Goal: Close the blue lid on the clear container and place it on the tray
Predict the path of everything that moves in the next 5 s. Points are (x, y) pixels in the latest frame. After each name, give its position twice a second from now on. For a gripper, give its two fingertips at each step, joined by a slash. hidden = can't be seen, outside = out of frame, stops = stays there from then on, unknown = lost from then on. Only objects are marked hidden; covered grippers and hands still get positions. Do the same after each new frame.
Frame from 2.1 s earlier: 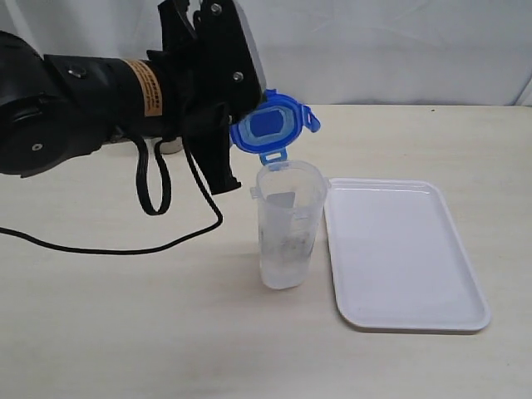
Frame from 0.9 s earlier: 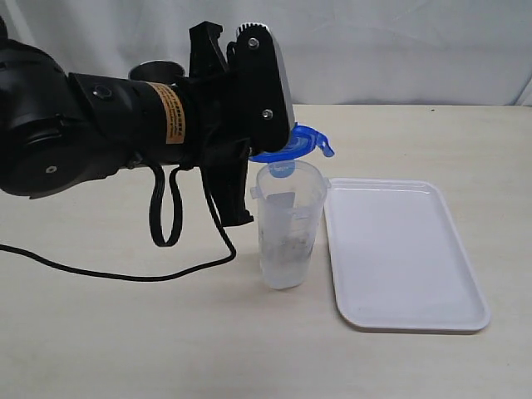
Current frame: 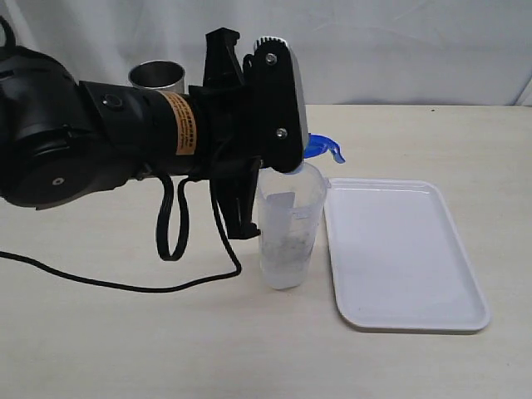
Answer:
blue lid: (291, 150) (286, 162) (278, 170) (280, 173) (281, 175) (288, 179) (295, 183) (293, 183) (291, 184) stops
robot's left gripper: (294, 137)/(295, 140) (292, 157)/(292, 160) (287, 179)/(287, 182) (288, 185)/(288, 187) (289, 192)/(290, 195) (298, 199)/(298, 202) (303, 205)/(303, 208) (299, 208)/(299, 211) (297, 210)/(297, 213) (297, 210)/(297, 213) (294, 204)/(295, 207)

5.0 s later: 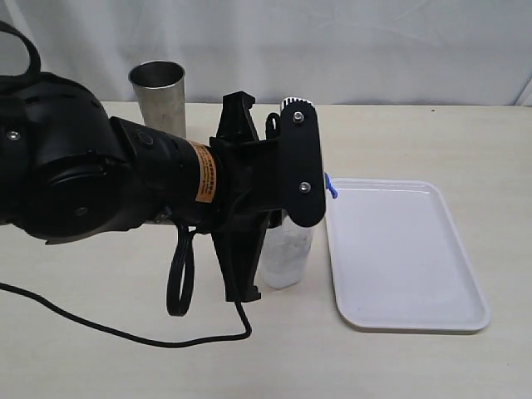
robot's left gripper: (294, 204)/(295, 207) (298, 211)/(298, 214) (297, 210)/(297, 213) (297, 209)/(297, 214) (297, 186)/(300, 241) (262, 161)/(270, 231) (191, 122)/(191, 123) (188, 73)/(188, 73) (207, 141)/(207, 141) (214, 180)/(214, 180) (224, 155)/(224, 155)

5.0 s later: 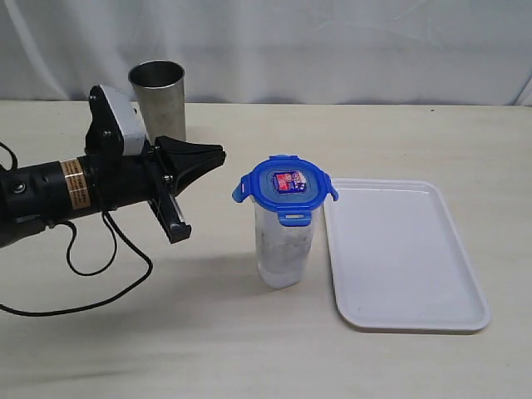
robot's left gripper: (224, 155)/(224, 155) (231, 164)/(231, 164) (232, 167)/(232, 167) (231, 175)/(231, 175) (230, 176)/(230, 176) (230, 165)/(230, 165) (230, 161)/(230, 161) (241, 172)/(241, 172) (241, 172)/(241, 172) (198, 157)/(198, 157) (197, 159)/(197, 159)
robot's right gripper: outside outside outside (464, 97)/(468, 97) (412, 138)/(413, 137) (348, 203)/(348, 200) (327, 220)/(327, 218) (328, 210)/(329, 208) (328, 204)/(328, 201) (359, 183)/(360, 181) (282, 180)/(283, 178)

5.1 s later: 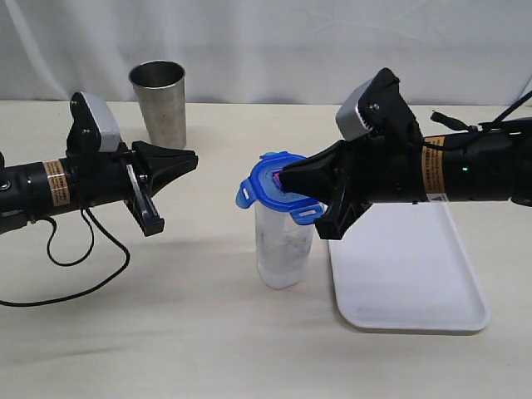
blue lid: (288, 182) (288, 182) (288, 182) (289, 182) (290, 181) (291, 181) (293, 179) (296, 178) (268, 174) (266, 188) (264, 185)
clear plastic container: (287, 226) (287, 226) (287, 226) (287, 226) (287, 225) (287, 224) (289, 222) (290, 220) (265, 214) (263, 229) (261, 226)
robot's left gripper: (197, 160)/(197, 160) (220, 166)/(227, 183) (240, 171)/(248, 190) (221, 189)/(233, 234) (254, 207)/(272, 256) (282, 207)/(300, 255) (297, 205)/(316, 247) (297, 203)/(315, 246) (275, 199)/(288, 241) (277, 213)/(284, 258) (273, 210)/(281, 253)
robot's right gripper: (280, 179)/(282, 176) (280, 181)/(281, 179) (280, 182)/(281, 179) (280, 182)/(282, 179) (280, 182)/(282, 179) (281, 181)/(283, 179) (281, 180)/(283, 178) (277, 180)/(288, 168) (323, 68)/(349, 66) (466, 130)/(500, 128) (326, 168)/(350, 163)

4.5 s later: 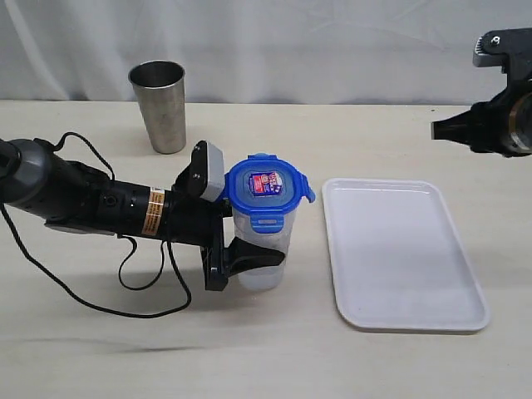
blue lid: (266, 188) (264, 185) (262, 182) (259, 180) (258, 180) (253, 180) (248, 178) (245, 176) (245, 176) (245, 175) (251, 177)
clear plastic container: (263, 229) (261, 226) (260, 223) (258, 222) (258, 222) (253, 221) (249, 219) (247, 219) (247, 219) (247, 217) (251, 219)
robot's left gripper: (277, 213)/(284, 258) (273, 210)/(281, 253) (273, 209)/(281, 253) (272, 210)/(280, 253) (273, 211)/(280, 254) (269, 209)/(277, 252) (265, 208)/(274, 251) (264, 208)/(272, 250) (264, 208)/(272, 251) (264, 208)/(272, 251) (269, 210)/(277, 253)
robot's right gripper: (466, 130)/(500, 128) (326, 168)/(350, 163) (294, 163)/(315, 161) (277, 185)/(297, 187) (275, 186)/(293, 190) (262, 191)/(280, 196) (255, 198)/(272, 205) (252, 198)/(268, 206) (252, 199)/(268, 206) (252, 193)/(270, 200) (255, 191)/(283, 188)

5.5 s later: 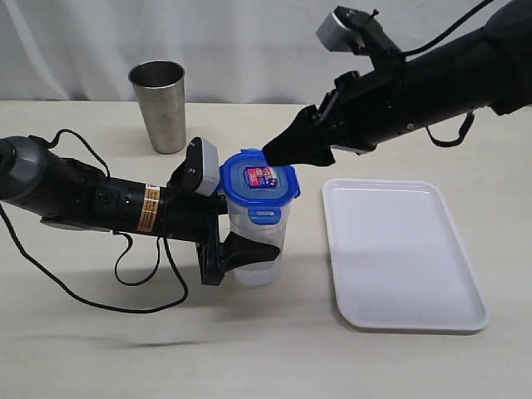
blue lid: (259, 181) (258, 182) (254, 178) (247, 172) (242, 168) (245, 169) (260, 178) (277, 185) (280, 185) (284, 190) (298, 212)
clear plastic container: (258, 224) (257, 224) (255, 221) (251, 216) (248, 213) (246, 214) (249, 219) (253, 223) (255, 223) (255, 225) (256, 233)
robot's left gripper: (271, 210)/(279, 253) (271, 210)/(279, 253) (271, 211)/(279, 253) (269, 207)/(279, 248) (266, 203)/(278, 243) (266, 203)/(277, 244) (261, 210)/(268, 251) (264, 212)/(269, 254) (264, 212)/(269, 255) (263, 212)/(269, 254) (259, 220)/(264, 263)
robot's right gripper: (265, 155)/(294, 140) (267, 209)/(274, 167) (258, 229)/(259, 186) (259, 227)/(258, 190) (253, 219)/(251, 186) (252, 215)/(255, 178) (297, 223)/(304, 196) (269, 180)/(288, 149) (236, 154)/(270, 143) (234, 179)/(257, 167) (266, 200)/(286, 184)

